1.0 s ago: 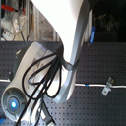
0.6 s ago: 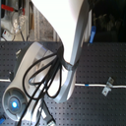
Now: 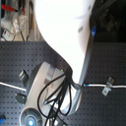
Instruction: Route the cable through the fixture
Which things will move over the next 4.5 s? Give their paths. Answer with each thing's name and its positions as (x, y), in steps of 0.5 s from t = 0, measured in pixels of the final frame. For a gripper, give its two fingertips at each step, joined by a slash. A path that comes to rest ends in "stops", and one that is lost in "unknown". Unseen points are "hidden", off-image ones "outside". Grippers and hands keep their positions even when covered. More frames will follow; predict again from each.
white cable: (63, 91) (63, 87) (63, 86) (63, 86) (63, 85) (63, 84) (63, 84) (63, 83) (63, 83) (63, 82)
robot gripper: (57, 93)/(57, 95) (51, 89)/(51, 92) (51, 89)/(51, 92) (50, 89)/(50, 92) (49, 89)/(50, 91) (48, 89)/(50, 92) (49, 91)/(51, 94) (47, 91)/(49, 94) (44, 89)/(45, 92) (41, 88)/(43, 90)

